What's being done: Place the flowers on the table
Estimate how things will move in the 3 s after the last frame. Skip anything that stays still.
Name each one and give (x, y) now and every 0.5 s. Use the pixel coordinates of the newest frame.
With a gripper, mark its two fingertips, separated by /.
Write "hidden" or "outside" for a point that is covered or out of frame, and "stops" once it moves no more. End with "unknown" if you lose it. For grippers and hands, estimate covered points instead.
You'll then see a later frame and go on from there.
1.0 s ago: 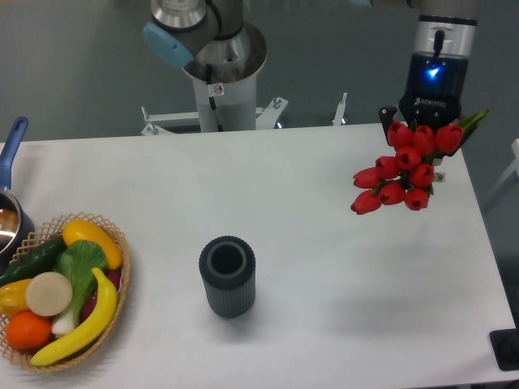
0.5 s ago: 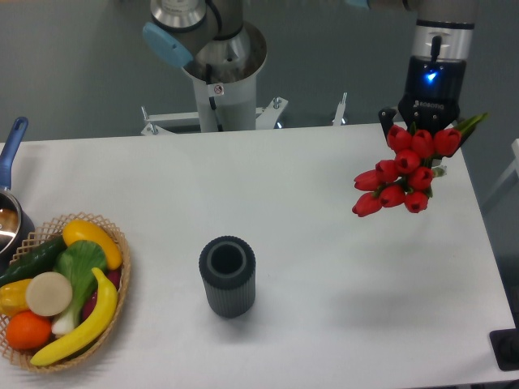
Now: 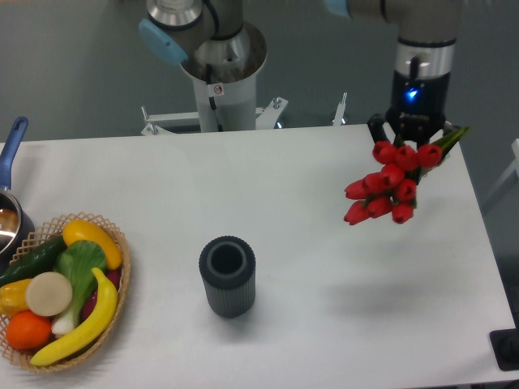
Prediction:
bouquet of red tulips: (399, 178) (369, 201) (350, 220) (344, 234) (343, 247) (342, 258) (341, 259)
gripper: (419, 180)/(397, 176) (385, 198)/(366, 191) (364, 223)/(347, 215) (359, 228)/(344, 219) (355, 239)/(339, 229) (358, 243)/(334, 228) (376, 240)/(338, 217)

